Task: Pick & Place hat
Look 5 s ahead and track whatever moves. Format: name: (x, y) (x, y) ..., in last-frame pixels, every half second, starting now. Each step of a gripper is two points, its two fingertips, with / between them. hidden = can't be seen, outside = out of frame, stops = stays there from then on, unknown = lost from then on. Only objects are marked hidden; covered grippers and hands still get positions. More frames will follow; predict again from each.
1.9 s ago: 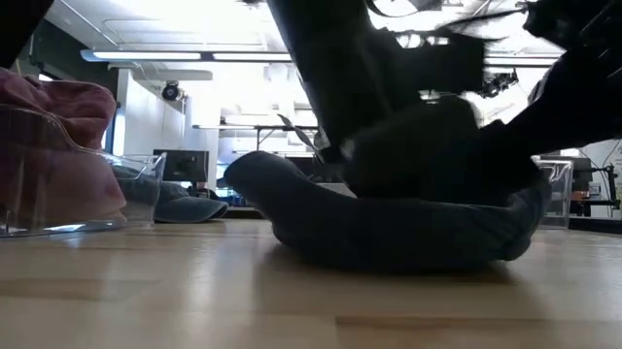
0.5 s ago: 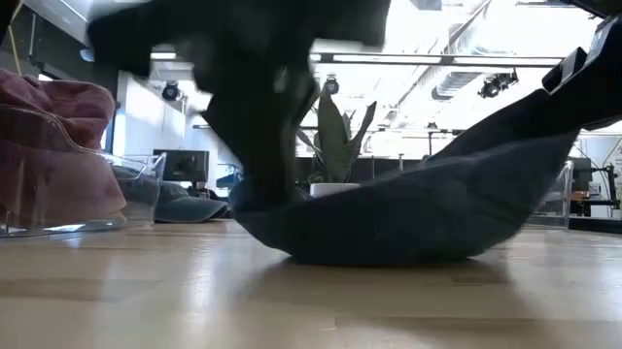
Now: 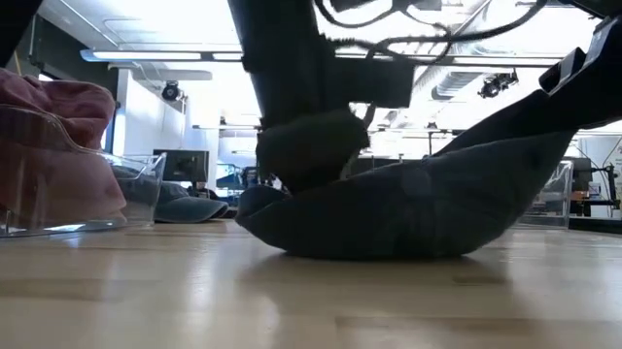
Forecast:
dark blue cap: (416, 197) (419, 198) (420, 207) (420, 209) (420, 209) (424, 183) (469, 75) (473, 67) (487, 107) (480, 104) (488, 111)
robot's left gripper: (331, 216)/(331, 216) (346, 193)/(346, 193) (315, 126)/(315, 126) (213, 116)/(213, 116) (217, 160)/(217, 160) (220, 160)/(220, 160) (219, 160)/(219, 160) (238, 167)/(238, 167) (233, 172)/(233, 172) (233, 175)/(233, 175) (231, 180)/(231, 180)
robot's right gripper: (520, 134)/(518, 135) (517, 132)/(515, 133) (534, 179)/(521, 180) outside/(553, 1) (474, 197)/(427, 187) (466, 205)/(461, 204) (484, 2)/(482, 6) (469, 16)/(469, 15) (477, 70)/(477, 69) (474, 63)/(473, 61) (484, 72)/(483, 72)

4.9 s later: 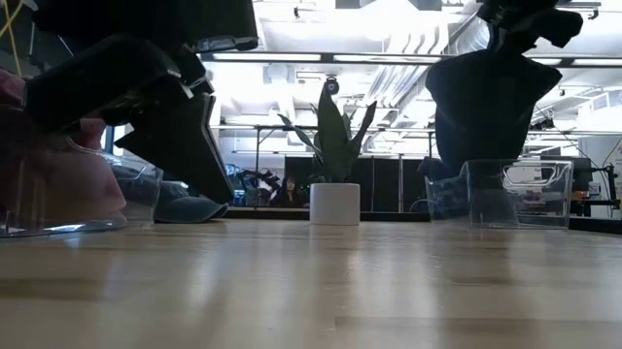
dark blue cap: (488, 112) (489, 106) (497, 118) (489, 134) (480, 153) (484, 165) (488, 176) (491, 184) stops
robot's left gripper: (230, 180)/(230, 180) (235, 178)/(235, 178) (234, 178)/(234, 178) (233, 179)/(233, 179) (233, 179)/(233, 179) (233, 179)/(233, 179) (234, 179)/(234, 179) (234, 179)/(234, 179) (221, 188)/(221, 188) outside outside
robot's right gripper: (483, 73)/(481, 72) (494, 65)/(493, 64) (497, 70)/(496, 69) (486, 87)/(485, 87) (470, 110)/(468, 108) (461, 119)/(459, 110) (502, 128)/(502, 126) (486, 149)/(488, 146) (421, 113)/(422, 114) (411, 119)/(411, 119) (378, 104)/(378, 104)

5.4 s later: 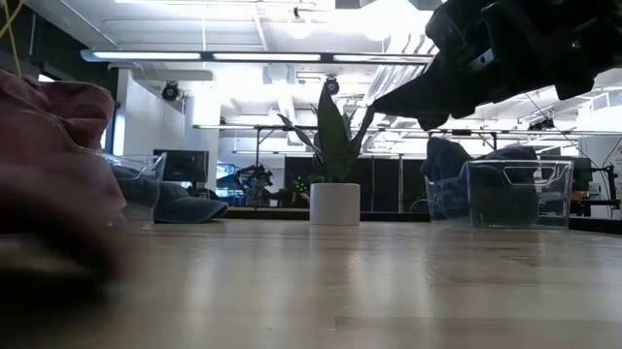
pink cap: (44, 208) (165, 204) (173, 208) (190, 158) (229, 149) (228, 168) (215, 190) (204, 207) (201, 207) (199, 207) (187, 207)
robot's left gripper: outside (7, 89)/(1, 85) (24, 190)/(23, 193) (147, 102)/(147, 102) (243, 26)/(243, 26) (139, 192)/(134, 196) (191, 117)/(194, 121) (247, 233)/(248, 233) (242, 216)/(242, 216) (247, 206)/(248, 206) (253, 208)/(253, 208)
robot's right gripper: (374, 106)/(374, 107) (381, 116)/(381, 116) (380, 118)/(380, 118) (381, 118)/(381, 118) (384, 127)/(384, 127) (394, 123)/(393, 124) (355, 161)/(348, 165) (340, 202)/(338, 207) (323, 233)/(322, 226) (339, 194)/(338, 190) (293, 216)/(296, 216)

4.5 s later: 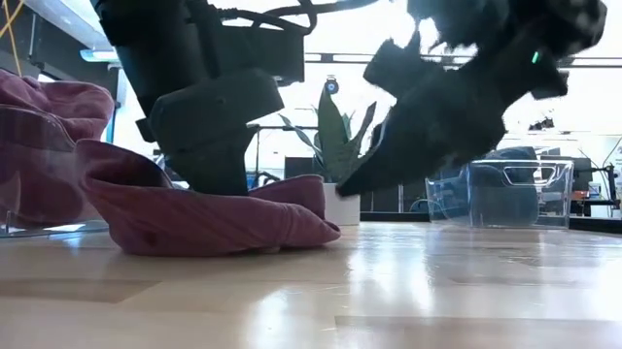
pink cap: (199, 207) (187, 207) (200, 200) (234, 200) (260, 203) (257, 202) (258, 204) (263, 202) (266, 202) (270, 204) (271, 204)
robot's left gripper: (247, 206)/(248, 206) (253, 208)/(253, 208) (245, 231)/(245, 231) (261, 224)/(261, 224) (251, 135)/(251, 135) (186, 203)/(186, 203) (200, 141)/(201, 141) (201, 215)/(202, 216) (244, 143)/(244, 144) (293, 202)/(296, 229) (320, 196)/(321, 202)
robot's right gripper: (339, 194)/(338, 190) (293, 216)/(296, 216) (322, 165)/(322, 165) (337, 168)/(337, 168) (363, 161)/(363, 161) (370, 170)/(370, 169) (375, 175)/(375, 175) (379, 170)/(379, 170) stops

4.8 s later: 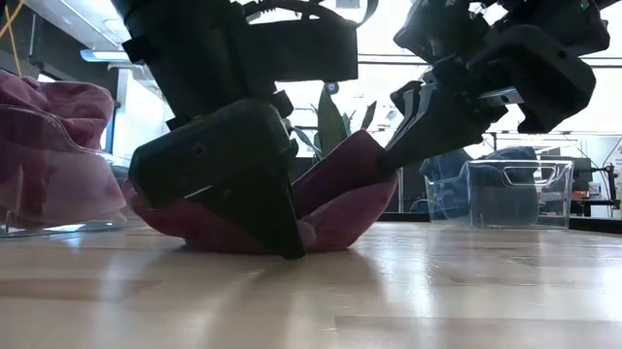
robot's left gripper: (295, 216)/(298, 238) (328, 128)/(329, 130) (236, 194)/(236, 194) (214, 181)/(214, 181) (264, 193)/(264, 193) (247, 189)/(247, 189) (300, 230)/(300, 230) (182, 209)/(182, 209) (246, 116)/(246, 116) (259, 225)/(259, 225) (301, 152)/(305, 153)
robot's right gripper: (380, 166)/(379, 166) (377, 166)/(376, 165) (379, 173)/(371, 177) (337, 200)/(340, 199) (330, 181)/(330, 181) (337, 170)/(337, 170) (335, 151)/(335, 152) (336, 153)/(336, 153) (329, 166)/(330, 167) (331, 157)/(332, 157) (329, 156)/(330, 156)

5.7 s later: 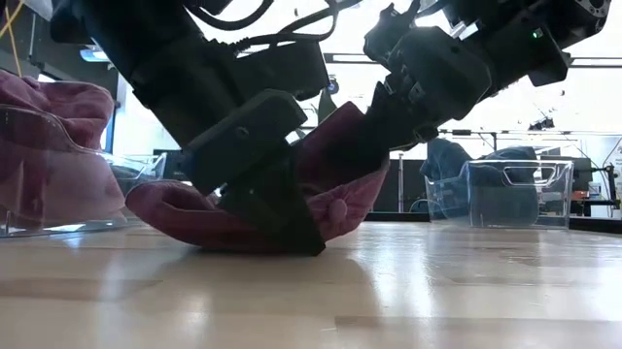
pink cap: (270, 196) (287, 145) (259, 108) (207, 71) (131, 55) (103, 70) (109, 74) (111, 60) (103, 66) (79, 97) (88, 85)
robot's left gripper: (307, 219)/(320, 229) (377, 134)/(377, 134) outside outside outside (144, 21)/(144, 21) (155, 11)/(155, 11) (158, 6)/(158, 6) (153, 15)/(153, 15) (112, 74)/(112, 74) (122, 58)/(122, 58)
robot's right gripper: (329, 155)/(329, 155) (352, 112)/(348, 120) outside outside/(412, 26) (422, 3)/(409, 30) (425, 7)/(410, 34) (423, 8)/(410, 35) (424, 9)/(410, 35) (425, 10)/(411, 37) (425, 14)/(411, 40) (425, 18)/(411, 42)

